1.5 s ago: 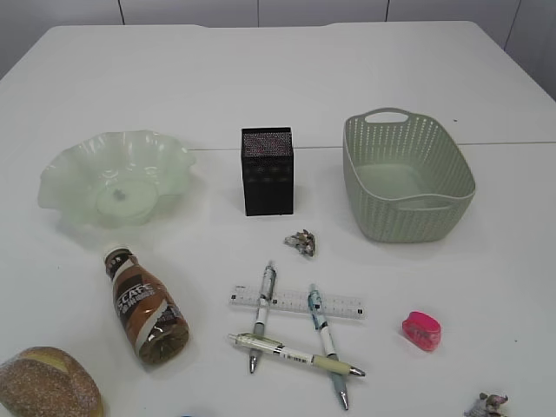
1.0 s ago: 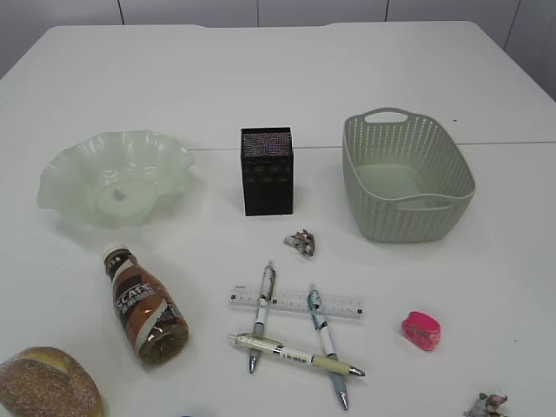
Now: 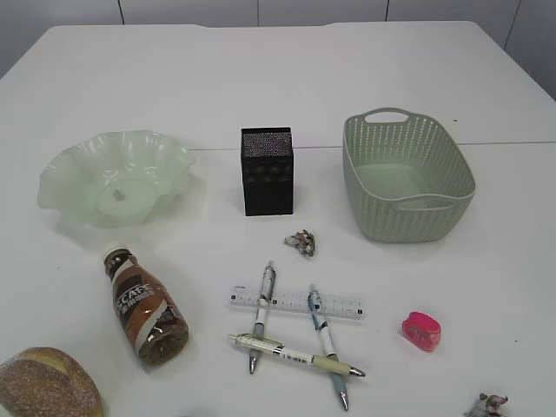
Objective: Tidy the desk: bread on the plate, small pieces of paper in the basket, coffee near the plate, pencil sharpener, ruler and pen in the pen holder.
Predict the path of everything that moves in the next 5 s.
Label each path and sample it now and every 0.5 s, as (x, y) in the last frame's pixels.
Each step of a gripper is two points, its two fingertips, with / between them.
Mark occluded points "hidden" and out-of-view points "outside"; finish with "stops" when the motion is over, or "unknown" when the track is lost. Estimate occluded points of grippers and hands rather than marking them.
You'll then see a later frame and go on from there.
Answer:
bread roll: (50, 387) (50, 387) (50, 387) (50, 387) (50, 387) (50, 387) (50, 387) (50, 387) (32, 378) (59, 211) (99, 134)
robot's left gripper: outside outside outside outside outside outside/(29, 330) (7, 389)/(51, 352) (30, 390)/(50, 374) (22, 372)/(34, 364) (38, 208)/(48, 202) (90, 125)/(98, 121)

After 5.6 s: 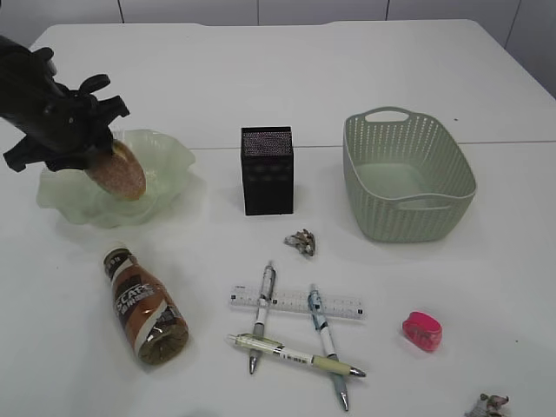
bread roll: (113, 169) (107, 187) stops
robot's left gripper: (99, 169)/(120, 158) (77, 173)/(117, 156) (58, 202)/(100, 202) (26, 187)/(72, 190) (1, 179)/(48, 182) outside/(42, 213) outside/(40, 269) outside/(37, 247) outside/(38, 246) outside/(39, 243) outside/(39, 242)
robot's right gripper: outside outside outside outside outside (537, 407)/outside outside/(540, 411) outside outside outside outside

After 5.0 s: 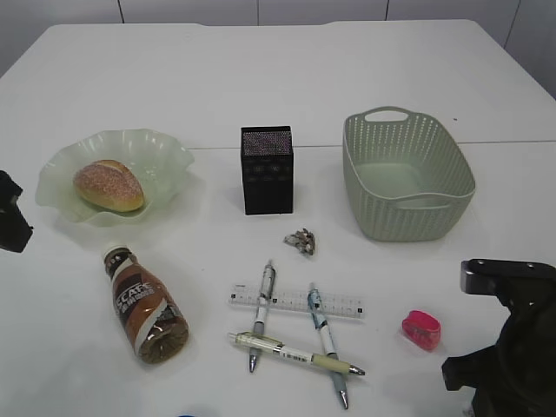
larger crumpled paper: (486, 408) (489, 408) (481, 326) (438, 178) (403, 146) (398, 164) (393, 182) (391, 188) stops
robot's left gripper: outside/(39, 242) outside/(39, 242) outside/(41, 242) (9, 230)/(50, 232) (9, 227)/(49, 230) (5, 228)/(46, 231) stops
robot's right gripper: outside outside (477, 332)/(477, 332) (431, 170)/(431, 170) (390, 134)/(391, 134) (370, 143)/(408, 144) (324, 148)/(364, 142) (304, 214)/(342, 200) (291, 239)/(327, 227) (286, 251)/(321, 240) (282, 252)/(317, 243)

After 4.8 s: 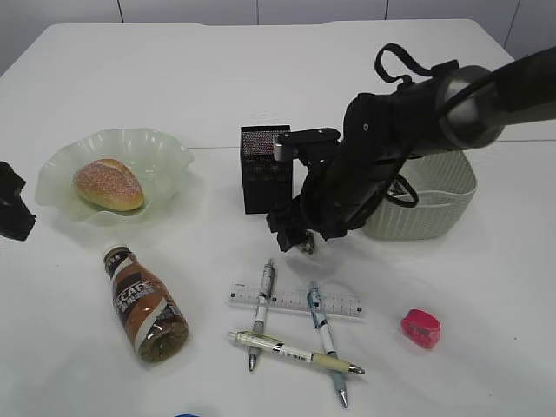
smaller crumpled paper: (301, 242) (301, 242) (299, 247) (299, 211) (326, 198) (360, 196) (393, 193) (401, 192) stops
robot's left gripper: (2, 227)/(43, 231) (3, 225)/(43, 229) (2, 225)/(42, 229) (2, 225)/(42, 229) (4, 225)/(44, 229) (7, 228)/(47, 231) (13, 228)/(54, 227) (35, 225)/(75, 215) (65, 249)/(109, 227) (116, 291)/(162, 265) (129, 317)/(172, 292)
robot's right gripper: (282, 244)/(317, 234) (280, 252)/(312, 243) (289, 251)/(304, 247) (293, 223)/(307, 220) (386, 154)/(401, 153) (389, 167)/(434, 163) (427, 169)/(477, 167) (504, 252)/outside (519, 257)/outside stops

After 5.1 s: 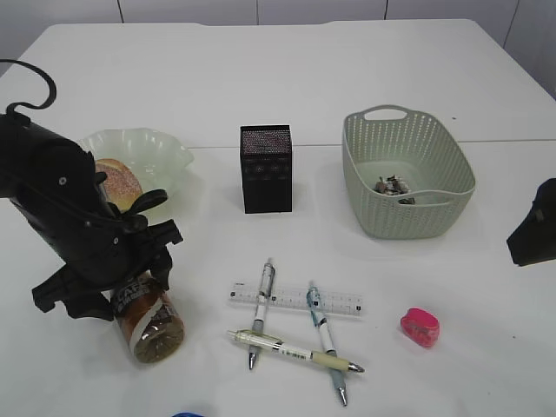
brown coffee bottle: (142, 307) (123, 293) (104, 279) (102, 252) (111, 215) (120, 180) (127, 183) (134, 186) (143, 207) (152, 209) (161, 210)
robot's left gripper: (130, 320)/(173, 294) (131, 307)/(162, 292) (116, 290)/(150, 283) (95, 229)/(126, 240) (112, 209)/(141, 226) (123, 184)/(150, 197) (134, 167)/(158, 177) (139, 187)/(162, 197) (146, 213)/(168, 225) (161, 224)/(182, 235) (164, 224)/(187, 237)
robot's right gripper: (521, 257)/outside (522, 257)/outside (523, 257)/outside (524, 258)/outside (530, 260)/outside (531, 260)/outside (531, 260)/outside (532, 259)/outside (533, 258)/outside (532, 257)/outside (529, 249)/outside

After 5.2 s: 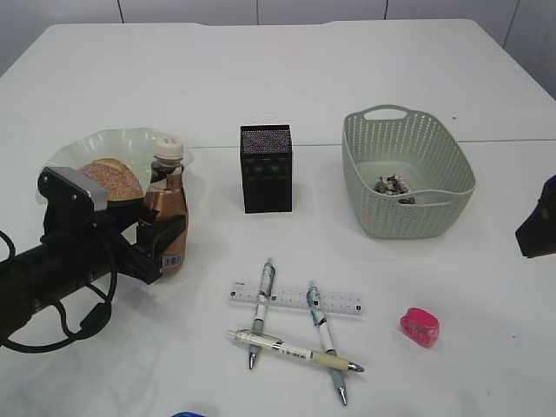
brown coffee bottle: (163, 211) (158, 215) (152, 219) (146, 223) stops
robot's left gripper: (162, 222)/(188, 236) (156, 222)/(188, 240) (152, 194)/(184, 213) (133, 135)/(170, 155) (52, 84)/(97, 97) (5, 158)/(48, 160) outside/(7, 222) outside outside outside outside
robot's right gripper: (529, 249)/outside (530, 249)/outside (530, 249)/outside (530, 249)/outside (530, 249)/outside (530, 247)/outside (535, 259)/outside (536, 261)/outside (522, 264)/outside (454, 320)/(498, 297) (420, 343)/(455, 313)

